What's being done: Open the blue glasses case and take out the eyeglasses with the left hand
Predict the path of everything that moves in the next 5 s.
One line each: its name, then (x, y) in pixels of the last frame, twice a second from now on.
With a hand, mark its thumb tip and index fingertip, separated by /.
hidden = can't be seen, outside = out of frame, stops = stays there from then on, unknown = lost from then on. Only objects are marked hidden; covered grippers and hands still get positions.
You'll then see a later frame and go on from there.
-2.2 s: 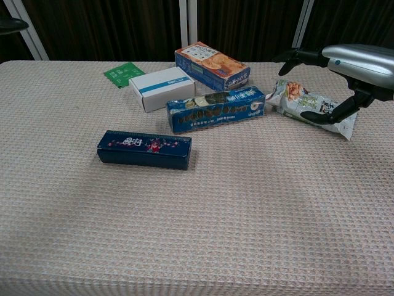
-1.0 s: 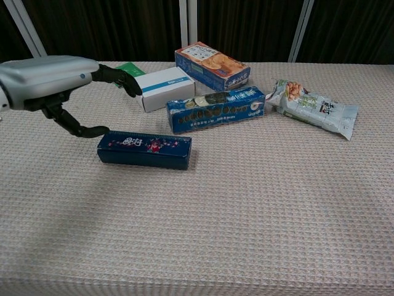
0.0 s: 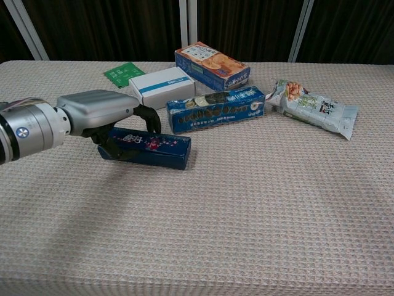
blue glasses case: (145, 149) (141, 147) (132, 152) (121, 157) (119, 162) (120, 163) (124, 165) (131, 166) (131, 172) stops
left robot hand: (140, 152)/(159, 134) (134, 148)/(154, 133) (127, 147)/(143, 137) (117, 132)/(127, 131) (98, 110)/(114, 112) (116, 111)/(135, 118) (141, 130)/(160, 141) (158, 152)/(176, 165) (97, 157)/(112, 178) (37, 160)/(59, 169) (69, 184)/(90, 146)

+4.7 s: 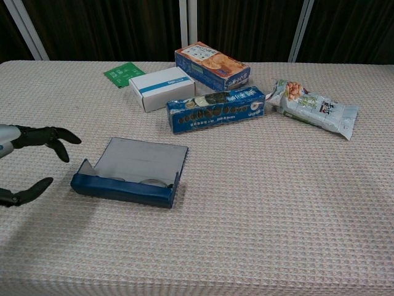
blue glasses case: (131, 172) (131, 172) (155, 166) (156, 166) (156, 167) (153, 168) (121, 164) (90, 162) (84, 162) (84, 170) (82, 180)
thin-framed eyeglasses: (133, 185) (133, 185) (142, 174) (142, 173) (142, 173) (140, 174) (108, 160) (85, 147) (82, 144) (87, 151) (90, 159)
left robot hand: (52, 179)/(68, 162) (79, 187)/(105, 135) (103, 153)/(123, 105) (124, 128)/(145, 127) (136, 150)/(157, 167) (131, 170)/(144, 186) (82, 157)/(92, 174) (47, 116)/(57, 135) (64, 106)/(71, 124) (86, 117)/(93, 132) (89, 136)/(95, 134)

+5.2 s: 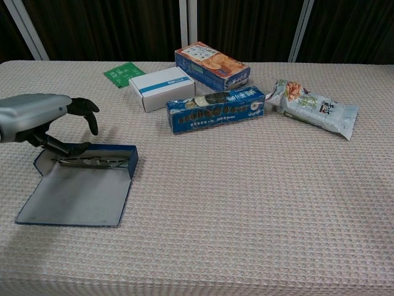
blue glasses case: (81, 184) (81, 184) (81, 183) (85, 163) (93, 148) (99, 134) (105, 136) stops
thin-framed eyeglasses: (92, 162) (92, 162) (92, 161) (92, 139) (97, 127) (90, 142) (93, 146) (94, 146) (94, 146) (96, 142) (95, 145)
left robot hand: (91, 144)/(96, 135) (91, 151)/(97, 141) (92, 149)/(96, 145) (96, 130)/(104, 126) (101, 118)/(108, 112) (99, 108)/(106, 95) (99, 111)/(108, 88) (89, 122)/(100, 109) (97, 144)/(103, 136) (98, 142)/(104, 134) (96, 141)/(99, 136)

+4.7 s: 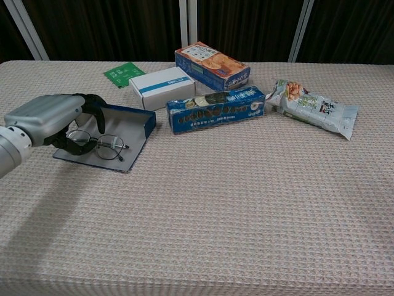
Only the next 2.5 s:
blue glasses case: (106, 136) (106, 136) (105, 140) (105, 144) stops
thin-framed eyeglasses: (94, 145) (95, 146) (91, 145) (46, 167) (62, 197) (106, 213)
left robot hand: (96, 141)/(102, 133) (96, 141)/(97, 138) (90, 141)/(91, 139) (41, 162)/(42, 158) (57, 191)/(58, 187) (88, 197)/(112, 150)

